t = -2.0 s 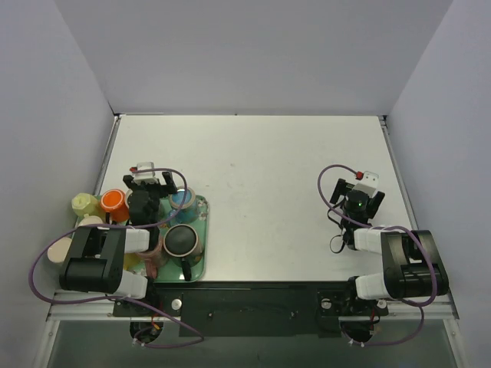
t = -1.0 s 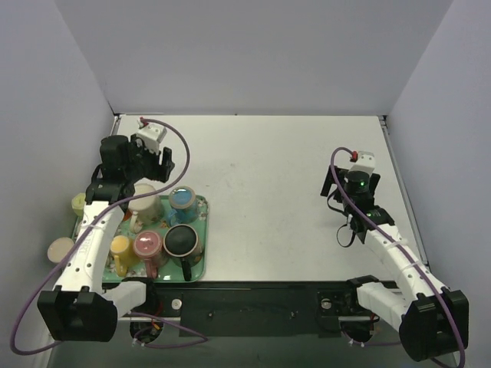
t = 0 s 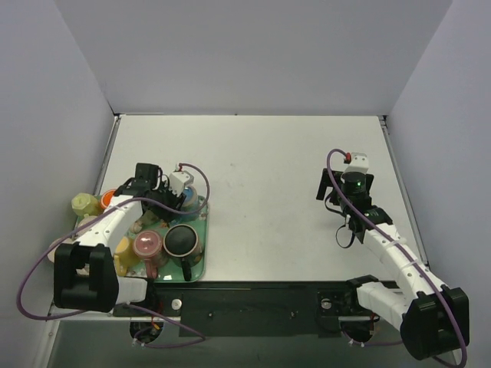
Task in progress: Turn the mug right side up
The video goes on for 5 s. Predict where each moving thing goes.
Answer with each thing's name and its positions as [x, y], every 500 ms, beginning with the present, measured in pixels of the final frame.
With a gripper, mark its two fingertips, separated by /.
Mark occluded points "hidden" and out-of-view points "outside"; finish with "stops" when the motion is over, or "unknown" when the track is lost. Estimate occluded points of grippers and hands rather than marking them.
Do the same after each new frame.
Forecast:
blue mug with yellow interior: [186, 202] [186, 193] [201, 178] [216, 164] [235, 153] [339, 187] [352, 205] [355, 203] stops
cream floral mug with green interior: [147, 205] [147, 205] [147, 205] [147, 205] [147, 205] [147, 205] [147, 205] [147, 205] [149, 201] [152, 197] [155, 192]
robot's left gripper: [171, 211]/[179, 217] [174, 203]/[179, 206] [190, 162]/[195, 163] [213, 160]/[215, 161] [210, 163]/[218, 167] [186, 181]/[205, 197] [173, 203]/[191, 220] [123, 200]/[146, 209] [128, 217]/[142, 222] [134, 223]/[140, 225] [140, 203]/[145, 204]
robot's right gripper: [322, 186]/[348, 189] [312, 184]/[338, 186] [246, 172]/[267, 171] [226, 159]/[239, 158] [232, 156]/[233, 156] [330, 180]/[331, 180] [342, 197]/[342, 197] [336, 192]/[359, 199] [336, 187]/[362, 194] [333, 187]/[359, 193] [317, 182]/[343, 185]

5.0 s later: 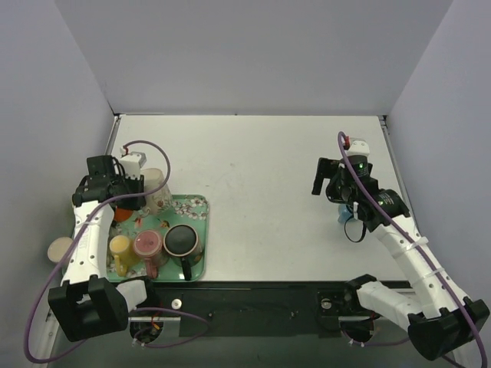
cream floral mug with green interior: [155, 191] [182, 172] [208, 154] [222, 151] [309, 177] [322, 191] stops
robot's left gripper: [140, 203]/[146, 203] [162, 171]/[167, 170] [198, 162]/[200, 161] [203, 172]/[211, 170] [167, 174]/[189, 180] [158, 197]/[178, 208] [158, 220]/[175, 238] [158, 213]/[179, 230] [129, 184]/[159, 191] [124, 179]/[154, 185] [132, 178]/[161, 185]
robot's right gripper: [315, 182]/[342, 185] [252, 180]/[275, 174] [209, 173]/[226, 168] [213, 153]/[213, 153] [300, 169]/[301, 169] [308, 188]/[308, 188] [306, 181]/[323, 183] [251, 215]/[272, 207] [192, 268]/[209, 257] [173, 274]/[192, 266] [184, 260]/[192, 257]

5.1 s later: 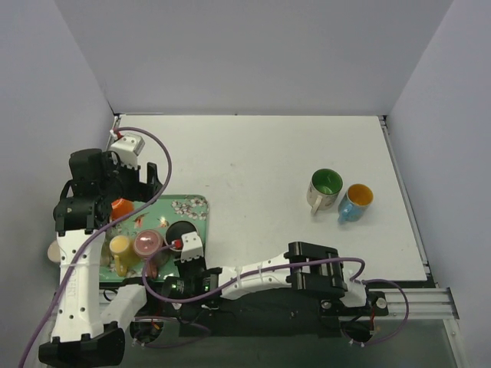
black mug with red interior: [183, 241] [193, 232] [233, 194] [251, 171] [241, 157] [215, 154] [200, 160] [208, 191] [252, 205] [271, 200] [275, 197]
robot's left gripper: [135, 178]/[162, 186] [141, 169]/[167, 180] [169, 162]/[187, 186] [173, 155]/[173, 182] [203, 156]/[207, 165] [201, 151]/[205, 156] [201, 153]/[202, 154] [205, 164]/[206, 168] [246, 193]/[248, 196] [262, 188]/[264, 191] [254, 161]/[268, 182]
robot's right gripper: [186, 258]/[190, 257] [198, 249]/[200, 248] [233, 206]/[235, 206] [254, 185]/[256, 186] [247, 170]/[249, 170] [217, 173]/[219, 174] [217, 160]/[232, 163] [293, 160]/[322, 166] [324, 184]/[352, 192] [332, 189]/[360, 199] [328, 193]/[356, 201]

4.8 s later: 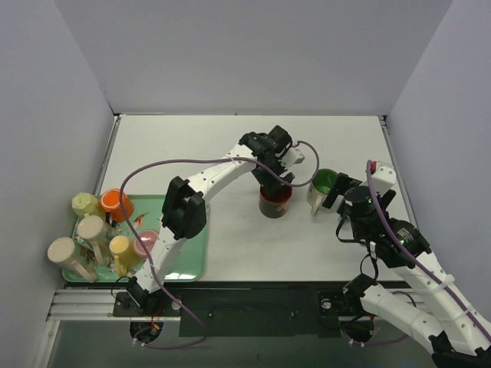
tall cream patterned mug: [96, 236] [96, 236] [96, 236] [96, 236] [96, 235] [94, 227] [94, 194] [163, 157] [207, 147] [226, 156] [271, 206]
robot's left gripper: [258, 177]/[271, 195] [171, 159]/[192, 177] [100, 229]/[119, 231] [84, 257]/[102, 253] [91, 254]/[107, 251] [99, 253]/[105, 252] [74, 222]/[81, 221] [163, 160]/[168, 161] [208, 171]/[210, 172] [213, 178]/[216, 179] [158, 177]/[183, 189]
robot's right gripper: [330, 191]/[359, 200] [322, 198]/[349, 205] [308, 205]/[334, 206] [297, 205]/[323, 203] [294, 202]/[319, 201] [293, 198]/[319, 198] [291, 192]/[317, 190] [252, 180]/[274, 178] [218, 176]/[230, 173] [216, 162]/[216, 162] [269, 193]/[270, 192]

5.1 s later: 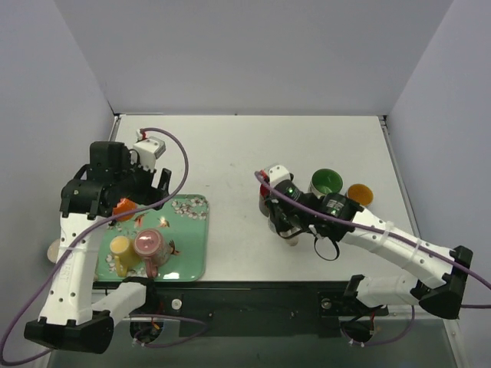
tall cream patterned mug: [285, 222] [275, 240] stops
orange mug: [120, 205] hidden [120, 205] [120, 205] [122, 203] [122, 198] [134, 170] [185, 155] [211, 155] [230, 165] [293, 206]
robot's left gripper: [144, 186]/[169, 197] [119, 212]/[146, 221] [91, 231]/[117, 232] [97, 221]/[112, 223] [106, 219]/[118, 221] [118, 217]/[122, 218] [121, 188]/[125, 188] [196, 174]/[198, 176] [212, 187]/[213, 187] [212, 183]/[216, 189] [165, 180]/[187, 191]
robot's right gripper: [272, 218]/[273, 217] [261, 244]/[262, 243] [254, 244]/[266, 236] [253, 231]/[270, 221] [253, 232]/[269, 222] [254, 231]/[270, 221] [259, 215]/[277, 207] [233, 193]/[251, 184] [208, 178]/[221, 169] [204, 164]/[205, 163] [296, 191]/[296, 190]

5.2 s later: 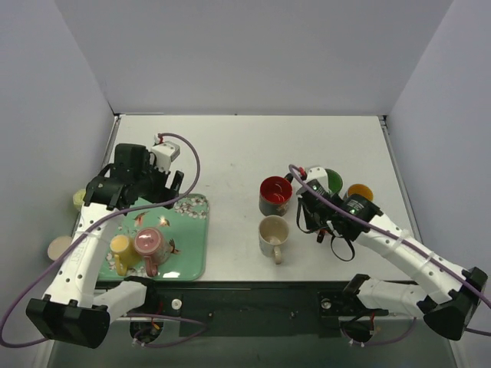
orange mug: [321, 224] [318, 235] [313, 237] stops
pale yellow-green faceted mug: [91, 207] [91, 207] [91, 207] [91, 207] [93, 206] [109, 187] [137, 171] [167, 162] [201, 158] [300, 207] [360, 236]
robot's left gripper: [154, 187]/[178, 198] [134, 204]/[160, 214] [106, 221]/[135, 229] [79, 215]/[102, 214] [85, 219]/[97, 217] [103, 216]/[107, 215] [159, 168]/[162, 169] [195, 180]/[196, 181] [190, 178]/[199, 184] [151, 180]/[175, 189] [134, 188]/[161, 197]
robot's right gripper: [309, 219]/[309, 218] [299, 239]/[300, 239] [297, 233]/[309, 231] [305, 226]/[318, 224] [304, 226]/[317, 225] [305, 221]/[319, 219] [261, 202]/[283, 191] [205, 186]/[222, 174] [191, 167]/[192, 166] [315, 180]/[317, 180] [338, 240]/[339, 240]

